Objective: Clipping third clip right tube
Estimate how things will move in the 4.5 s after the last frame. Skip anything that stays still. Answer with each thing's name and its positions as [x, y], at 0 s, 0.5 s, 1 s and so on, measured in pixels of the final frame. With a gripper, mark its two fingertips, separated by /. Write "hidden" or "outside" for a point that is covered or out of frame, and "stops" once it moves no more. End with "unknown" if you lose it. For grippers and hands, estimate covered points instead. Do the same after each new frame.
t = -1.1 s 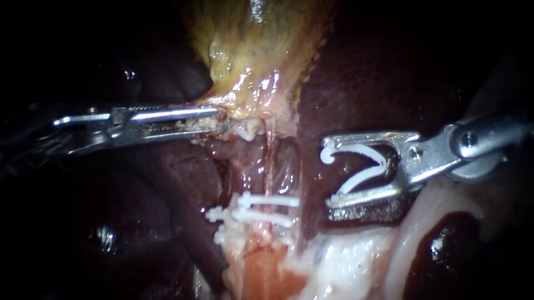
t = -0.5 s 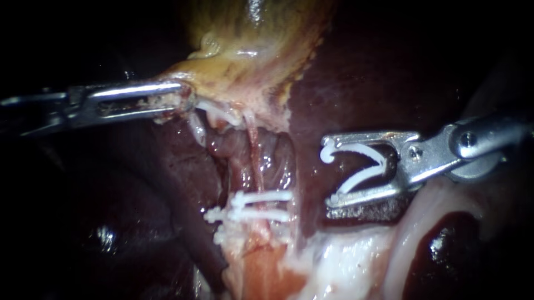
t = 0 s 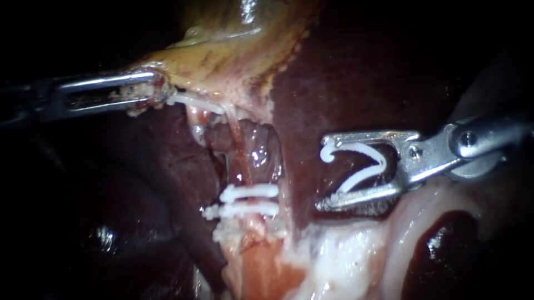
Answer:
white surgical clip: [355, 171] [330, 162] [306, 154] [280, 147] [250, 145] [230, 144] [223, 146] [220, 144] stops
right gripper: [322, 140]/[321, 207] [300, 134]/[297, 195] [278, 128]/[273, 184] [254, 124]/[247, 175] [226, 122]/[217, 170] [204, 123]/[196, 170] [193, 127]/[187, 177] [189, 126]/[183, 172] [188, 134]/[184, 165] [187, 142]/[184, 157]

